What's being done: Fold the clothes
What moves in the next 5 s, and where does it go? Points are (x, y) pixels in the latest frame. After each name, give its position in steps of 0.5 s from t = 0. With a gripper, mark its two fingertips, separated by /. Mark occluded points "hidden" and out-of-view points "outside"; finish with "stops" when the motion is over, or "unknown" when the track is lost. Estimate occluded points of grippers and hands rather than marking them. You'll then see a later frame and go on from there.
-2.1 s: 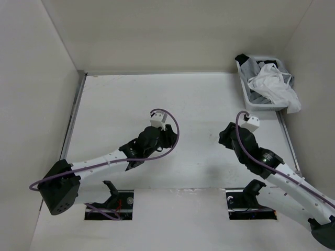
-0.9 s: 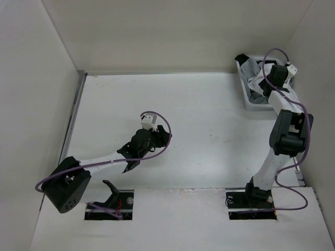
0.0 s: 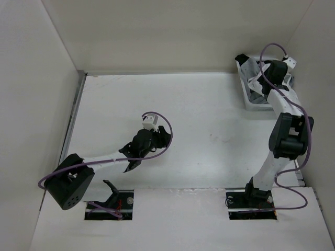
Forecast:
white tank top: (274, 87) (275, 87) (277, 87) (277, 87) (271, 87) (231, 101) (182, 126) (175, 122) (177, 117) (176, 121) (173, 130)
robot's left gripper: (164, 134)/(172, 135) (164, 137)/(172, 137) (165, 137)/(173, 137) (166, 137)/(173, 138) (167, 136)/(174, 137) (156, 120)/(164, 120) (128, 119)/(135, 116) (144, 131)/(152, 129) (149, 124)/(155, 123) (149, 131)/(150, 130) (147, 148)/(152, 146)
robot's right gripper: (264, 77)/(268, 80) (252, 78)/(256, 80) (247, 80)/(250, 83) (249, 77)/(249, 77) (263, 64)/(263, 64) (248, 55)/(248, 55) (189, 77)/(189, 77) (195, 86)/(196, 87) (202, 129)/(207, 132) (202, 131)/(202, 131) (209, 122)/(211, 123)

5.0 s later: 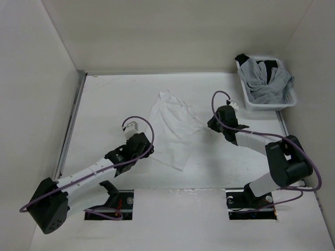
white tank top: (173, 131) (173, 131) (173, 131) (173, 131) (173, 131) (173, 131) (173, 131) (173, 131) (174, 123) (176, 112) (174, 113)
robot's left gripper: (147, 148)/(152, 145) (151, 105)/(157, 102) (156, 93)/(161, 93) (158, 90)/(164, 90) (164, 88)/(170, 88) (167, 90)/(170, 91) (168, 93)/(169, 94) (169, 88)/(170, 88) (167, 87)/(168, 87) (151, 69)/(152, 69) (122, 78)/(124, 79)
robot's right gripper: (209, 122)/(211, 123) (206, 122)/(211, 124) (203, 121)/(207, 123) (202, 121)/(206, 123) (201, 121)/(205, 123) (201, 121)/(205, 123) (205, 125)/(209, 127) (206, 124)/(212, 128) (205, 123)/(205, 123) (216, 96)/(216, 96) (236, 98)/(236, 98)

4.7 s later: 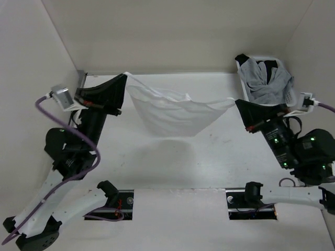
white tank top: (176, 111) (172, 114) (167, 117) stops
robot's left gripper: (125, 73)/(127, 73) (135, 81)/(136, 81) (138, 84)/(141, 82) (138, 122)/(140, 122) (136, 138)/(140, 136) (137, 141)/(140, 140) (139, 142)/(140, 141) (126, 140)/(128, 139) (141, 144)/(143, 143) stops
robot's right gripper: (236, 98)/(236, 98) (220, 87)/(220, 87) (200, 81)/(200, 81) (198, 105)/(198, 105) (198, 131)/(201, 131) (199, 135)/(203, 137) (194, 141)/(195, 141) (198, 139)/(198, 139) stops

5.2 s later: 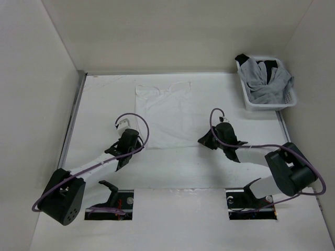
white tank top: (165, 118) (165, 118) (165, 119) (165, 120) (165, 121) (166, 123) (167, 127) (171, 131) (174, 81) (173, 114) (169, 142)
robot's left gripper: (139, 143)/(140, 143) (142, 147)/(143, 146) (125, 142)/(127, 141) (135, 151)/(138, 149) (133, 151)/(138, 149) (136, 146)/(137, 146) (117, 109)/(118, 109) (131, 83)/(132, 82) (129, 68)/(130, 67) (134, 127)/(135, 127) (131, 141)/(132, 141)
robot's right gripper: (198, 140)/(198, 140) (198, 140)/(198, 140) (200, 135)/(200, 135) (201, 139)/(201, 139) (202, 142)/(202, 142) (203, 141)/(203, 141) (220, 117)/(220, 117) (216, 85)/(216, 85) (218, 65)/(218, 65) (210, 134)/(210, 134) (205, 153)/(205, 153)

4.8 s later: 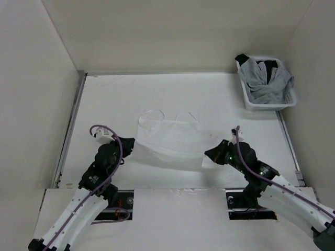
white tank top: (170, 140) (168, 142) (168, 132) (168, 128) (168, 128) (168, 128) (168, 128) (168, 129) (193, 152) (205, 163) (205, 164)
robot's left gripper: (132, 139)/(133, 138) (130, 126)/(131, 125) (128, 109)/(130, 107) (128, 128)/(131, 126) (131, 146)/(135, 143) (133, 144)/(135, 143) (133, 144)/(134, 143) (133, 142)/(134, 142) (124, 129)/(125, 128) (160, 160)/(166, 160) (170, 158)/(176, 158)
robot's right gripper: (205, 152)/(205, 152) (204, 127)/(204, 127) (200, 102)/(200, 102) (205, 125)/(205, 125) (204, 139)/(208, 141) (200, 141)/(203, 143) (200, 143)/(201, 144) (201, 141)/(201, 141) (212, 140)/(212, 140) (210, 157)/(210, 157) (210, 157)/(210, 157)

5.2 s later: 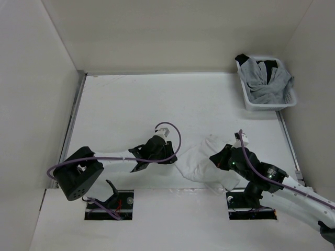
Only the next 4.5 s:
white tank top: (205, 164) (199, 163) (188, 165) (174, 169) (175, 144) (175, 124) (176, 129) (177, 133) stops
robot's left gripper: (172, 158)/(177, 158) (174, 159)/(175, 159) (147, 131)/(148, 131) (135, 136)/(136, 136) (140, 123)/(141, 122) (145, 106)/(145, 105) (142, 118)/(143, 118) (142, 133)/(143, 132) (140, 130)/(142, 129) (160, 131)/(163, 129)
robot's right gripper: (210, 157)/(210, 157) (210, 157)/(210, 157) (214, 156)/(214, 156) (208, 157)/(208, 157) (211, 126)/(211, 126) (209, 108)/(209, 108) (210, 120)/(210, 120) (209, 139)/(209, 139) (211, 135)/(213, 136) (208, 135)/(210, 137)

